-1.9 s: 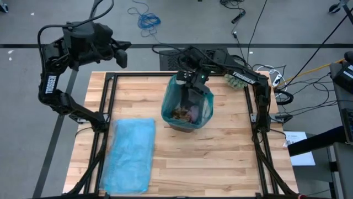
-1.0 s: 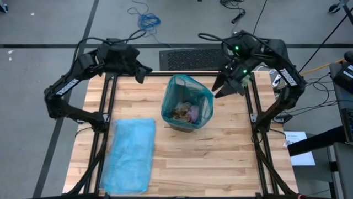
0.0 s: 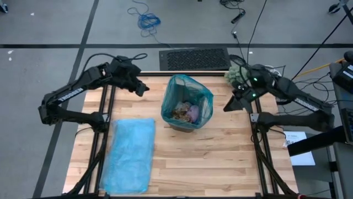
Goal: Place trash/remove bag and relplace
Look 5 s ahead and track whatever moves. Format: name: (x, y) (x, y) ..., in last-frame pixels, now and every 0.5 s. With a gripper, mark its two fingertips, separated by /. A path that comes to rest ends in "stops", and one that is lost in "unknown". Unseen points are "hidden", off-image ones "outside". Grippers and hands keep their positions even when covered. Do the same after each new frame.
robot's left gripper: (149, 89)/(149, 89) (151, 90)/(151, 90) (150, 90)/(150, 90) (150, 90)/(150, 90) (150, 89)/(150, 89) (151, 82)/(151, 82) (150, 78)/(150, 78) (147, 81)/(147, 81) stops
robot's right gripper: (223, 110)/(223, 110) (219, 119)/(220, 118) (211, 123)/(212, 119) (202, 117)/(203, 115) (199, 114)/(199, 114) (197, 102)/(197, 102) (197, 109)/(197, 109) (211, 101)/(211, 101) (215, 96)/(218, 94) (206, 99)/(208, 98) (208, 93)/(210, 92)

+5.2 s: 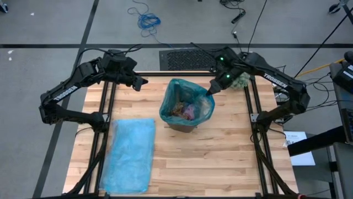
robot's right gripper: (206, 95)/(208, 94) (207, 90)/(207, 90) (205, 84)/(205, 84) (205, 80)/(208, 78) (205, 84)/(207, 83) (199, 75)/(199, 75) (208, 78)/(210, 77) (209, 83)/(212, 82) (209, 85)/(210, 85) (207, 86)/(208, 85) (203, 80)/(203, 80)

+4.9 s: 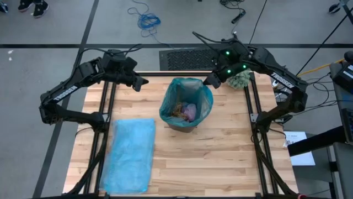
robot's left gripper: (148, 82)/(148, 82) (149, 76)/(149, 76) (132, 92)/(132, 92) (146, 101)/(146, 101) (159, 98)/(159, 97) (165, 101)/(166, 100) (165, 87)/(165, 87) (157, 78)/(157, 78) (142, 90)/(142, 90) stops
robot's right gripper: (203, 83)/(203, 83) (203, 75)/(203, 75) (203, 75)/(203, 75) (202, 77)/(203, 76) (202, 77)/(203, 76) (202, 77)/(203, 76) (202, 77)/(203, 76) (202, 77)/(203, 76) (206, 83)/(210, 80) (209, 85)/(210, 84) (205, 87)/(205, 87)

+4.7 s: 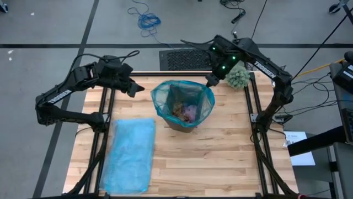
teal trash bag with trash: (184, 102) (182, 102) (180, 102) (180, 102) (180, 102) (180, 102) (177, 99) (173, 94) (171, 89) (174, 90) (176, 94)
small gray trash bin: (183, 108) (183, 108) (183, 108) (183, 108) (183, 108) (183, 108) (180, 103) (175, 97) (173, 91) (176, 101) (177, 108)
robot's left gripper: (144, 89)/(144, 89) (146, 86)/(146, 86) (153, 78)/(153, 78) (136, 85)/(136, 85) (145, 104)/(145, 104) (150, 113)/(150, 113) (161, 114)/(160, 120) (158, 113)/(157, 115) (160, 111)/(160, 111) (162, 112)/(162, 112) (164, 113)/(163, 117)
robot's right gripper: (206, 87)/(208, 86) (205, 85)/(205, 85) (198, 77)/(198, 77) (198, 73)/(198, 73) (198, 73)/(199, 69) (199, 73)/(200, 69) (199, 74)/(200, 71) (201, 78)/(202, 74) stops

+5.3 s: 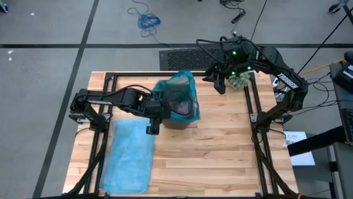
teal trash bag with trash: (178, 98) (178, 98) (176, 97) (176, 94) (177, 91) (175, 89) (174, 87) stops
robot's left gripper: (164, 113)/(163, 117) (163, 115)/(163, 115) (165, 109)/(165, 109) (165, 107)/(165, 107) (165, 96)/(165, 96) (157, 91)/(157, 91) (152, 86)/(152, 86) (152, 89)/(152, 89) (153, 89)/(153, 89) (154, 92)/(154, 92) (155, 93)/(155, 93)
robot's right gripper: (203, 80)/(203, 76) (203, 80)/(203, 76) (203, 82)/(203, 78) (203, 90)/(202, 86) (198, 97)/(196, 93) (195, 114)/(195, 110) (191, 133)/(192, 130) (183, 120)/(183, 120) (179, 109)/(178, 109) (182, 90)/(181, 91) (183, 82)/(182, 82)

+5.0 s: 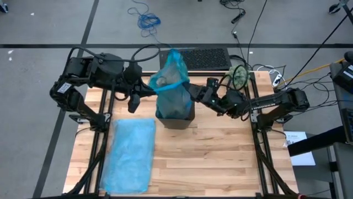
robot's left gripper: (155, 93)/(155, 93) (157, 107)/(157, 107) (157, 102)/(157, 102) (161, 95)/(161, 95) (161, 96)/(161, 96) (160, 100)/(160, 100) (160, 102)/(160, 102) (160, 102)/(160, 102) (160, 102)/(160, 102) (158, 103)/(158, 103) (158, 105)/(158, 105)
robot's right gripper: (183, 82)/(182, 82) (177, 84)/(177, 84) (190, 99)/(190, 95) (182, 102)/(184, 95) (182, 89)/(185, 86) (184, 83)/(184, 83) (188, 90)/(189, 88) (184, 93)/(188, 86) (187, 85)/(187, 85) (193, 82)/(193, 82) (194, 91)/(194, 91)

